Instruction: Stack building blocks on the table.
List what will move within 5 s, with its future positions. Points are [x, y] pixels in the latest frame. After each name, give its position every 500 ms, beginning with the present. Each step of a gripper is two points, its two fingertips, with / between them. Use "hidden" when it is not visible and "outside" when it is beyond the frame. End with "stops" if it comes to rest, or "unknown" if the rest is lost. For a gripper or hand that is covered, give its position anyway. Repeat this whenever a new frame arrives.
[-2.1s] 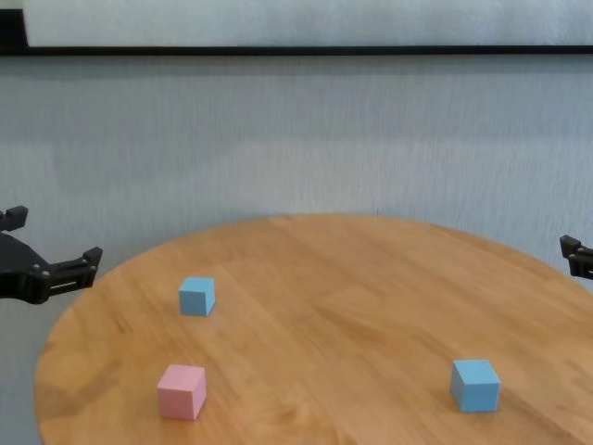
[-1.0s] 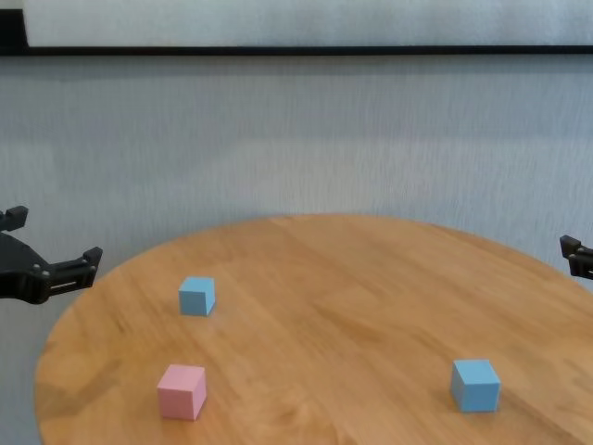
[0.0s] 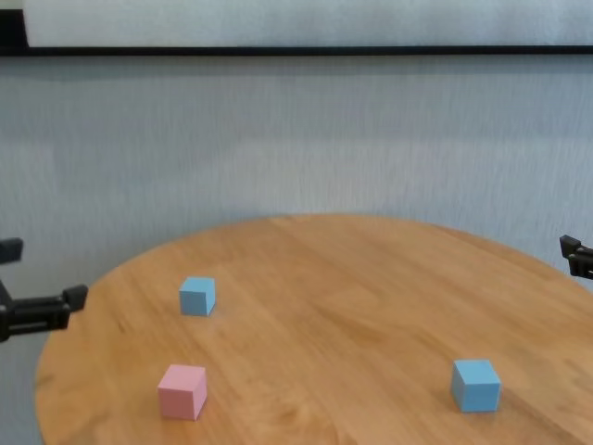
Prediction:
pink cube: [182, 392] [182, 392] [182, 392] [182, 392] [181, 392] [179, 390] [177, 389] [175, 387] [170, 385] [172, 379] [199, 356]
robot's left gripper: [37, 251]/[96, 291] [91, 297]/[143, 333] [121, 330]/[176, 363] [130, 342]/[190, 369] [136, 350]/[198, 372] [139, 354]/[202, 374] [142, 352]/[203, 373] [148, 353]/[198, 370] [156, 356]/[189, 367] [165, 350]/[190, 359] [199, 326]/[223, 338]

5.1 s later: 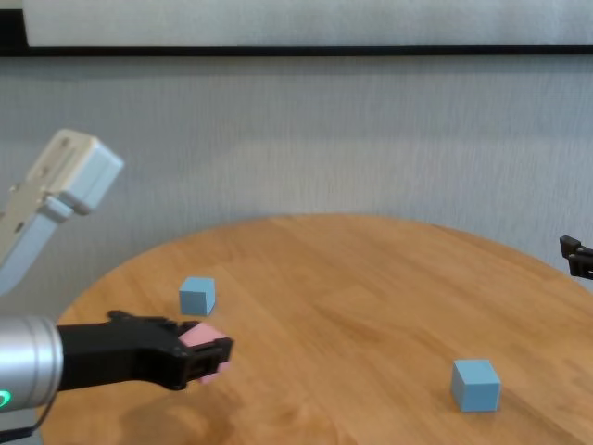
pink cube: [204, 351] [272, 341] [296, 358] [319, 375] [330, 386] [323, 387] stops
robot's left gripper: [211, 322]/[234, 335] [282, 318]/[305, 335] [336, 338]/[358, 358] [343, 350]/[364, 371] [329, 355]/[350, 375] [324, 355]/[349, 380] [319, 345]/[359, 384] [308, 301]/[361, 340] [253, 224]/[316, 249] [226, 200]/[291, 220] [231, 204]/[296, 225]
robot's right gripper: [557, 247]/outside [557, 247]/outside [557, 247]/outside [557, 247]/outside [557, 247]/outside [557, 247]/outside [557, 247]/outside [557, 247]/outside [557, 247]/outside [557, 247]/outside [547, 253]/outside

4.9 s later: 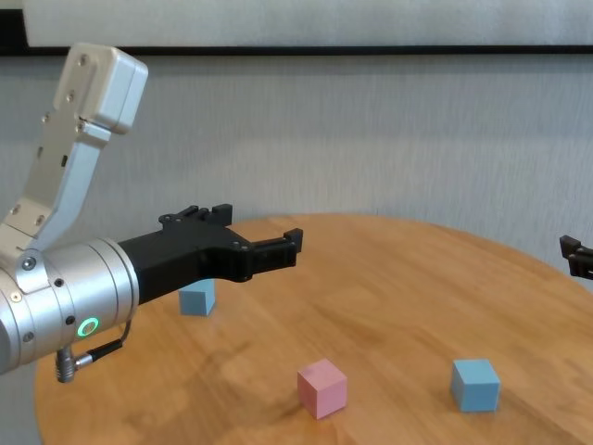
robot's right gripper: [551, 250]/outside [520, 276]/[580, 241] [502, 316]/[549, 287] [501, 358]/[541, 327] [487, 384]/[522, 343] [466, 396]/[500, 351] [450, 395]/[485, 353] [442, 396]/[479, 356] [443, 400]/[481, 360] stops

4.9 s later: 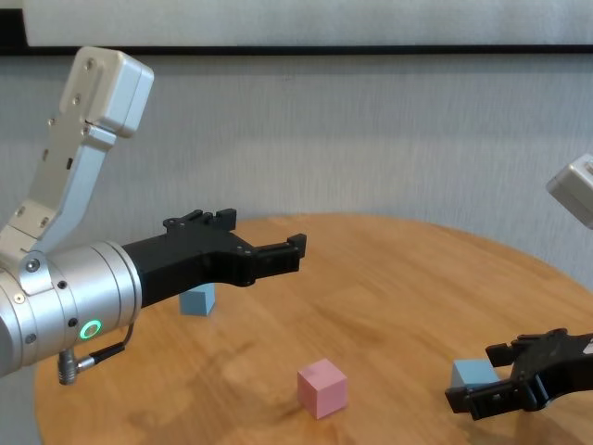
light blue cube: [475, 386] [475, 386] [476, 384] [476, 382] [470, 377] [454, 365] [438, 352] [414, 335] [380, 325] [353, 327] [339, 338]
robot's right gripper: [443, 402]/[481, 364] [445, 399]/[477, 367] [450, 394]/[472, 371] [452, 392]/[472, 372] [450, 389]/[470, 369] [435, 376]/[454, 356] [412, 361]/[432, 340] [386, 345]/[406, 324] [352, 336]/[372, 314] [326, 343]/[346, 320] [311, 355]/[331, 331]

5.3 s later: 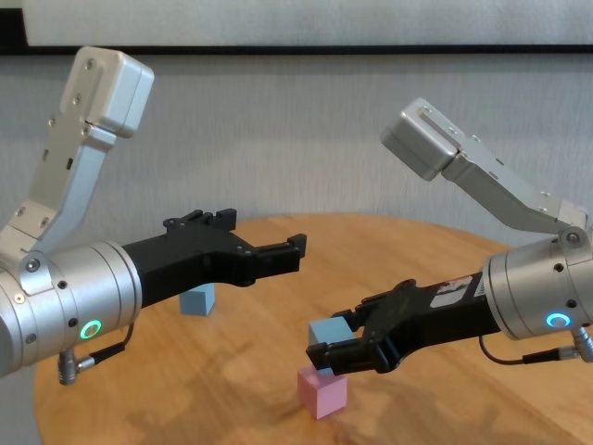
light blue cube: [332, 345] [327, 350] [328, 356] [329, 360] [329, 356] [326, 352] [322, 355] stops
robot's right gripper: [306, 360]/[326, 335] [302, 364]/[322, 340] [302, 369]/[323, 345] [305, 373]/[325, 349] [303, 368]/[323, 345] [300, 364]/[320, 342] [296, 367]/[316, 345] [294, 371]/[315, 349] [294, 372]/[315, 350] [290, 377]/[318, 347] [286, 380]/[324, 339]

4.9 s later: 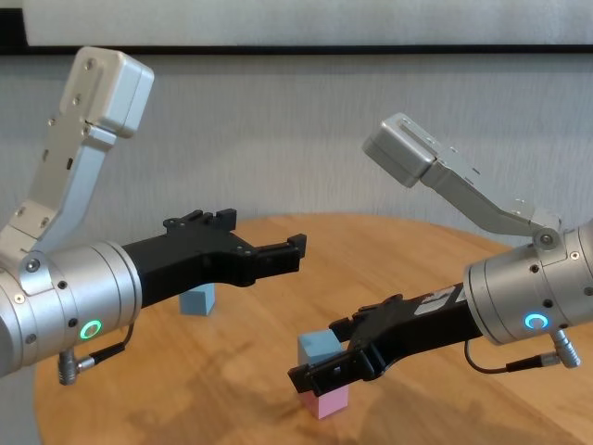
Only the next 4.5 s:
robot's left gripper: [235, 208]/[299, 230] [235, 208]/[299, 230] [235, 208]/[299, 230] [235, 208]/[299, 230] [235, 208]/[299, 230] [235, 208]/[299, 230] [234, 207]/[299, 229] [221, 201]/[286, 216] [195, 199]/[261, 208] [179, 213]/[243, 222]
robot's right gripper: [286, 381]/[323, 341] [289, 366]/[330, 324] [303, 338]/[345, 299] [330, 306]/[375, 265] [369, 266]/[423, 222] [397, 243]/[457, 200] stops

